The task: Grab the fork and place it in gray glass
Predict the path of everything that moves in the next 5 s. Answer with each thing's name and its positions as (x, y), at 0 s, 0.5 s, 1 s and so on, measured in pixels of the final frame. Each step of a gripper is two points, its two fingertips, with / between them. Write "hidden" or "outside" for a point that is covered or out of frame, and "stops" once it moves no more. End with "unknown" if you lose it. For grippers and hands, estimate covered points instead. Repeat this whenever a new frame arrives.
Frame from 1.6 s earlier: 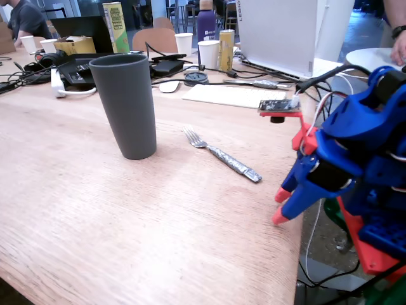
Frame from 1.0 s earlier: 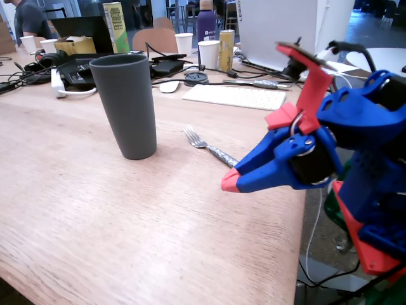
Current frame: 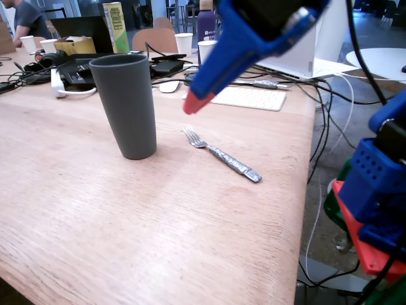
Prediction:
silver fork: (223, 155) (223, 155) (223, 155) (223, 155) (223, 155) (223, 155) (223, 155) (223, 155) (223, 139) (224, 98) (189, 32)
gripper: (195, 118)/(195, 118) (202, 100)/(202, 100) (207, 105)/(207, 105) (204, 116)/(204, 116) (207, 132)/(207, 132) (214, 145)/(205, 149) (222, 149)/(198, 158) (227, 158)/(205, 168) (226, 157)/(223, 158) (226, 102)/(223, 103) (194, 32)/(191, 32)

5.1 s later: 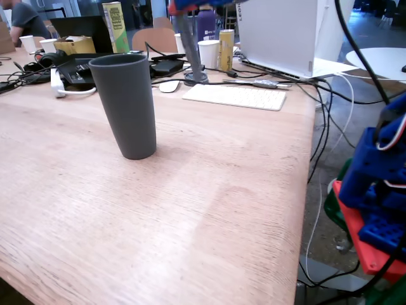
silver fork: (182, 19) (175, 39) (158, 31) (127, 8) (110, 30) (111, 64) (112, 91) stops
gripper: (179, 12)/(175, 12) (170, 49)/(167, 49) (164, 36)/(160, 37) outside (101, 33)/(97, 33) (111, 63)/(85, 68) (130, 53)/(104, 57) (191, 95)/(186, 99) (223, 168)/(223, 169) stops

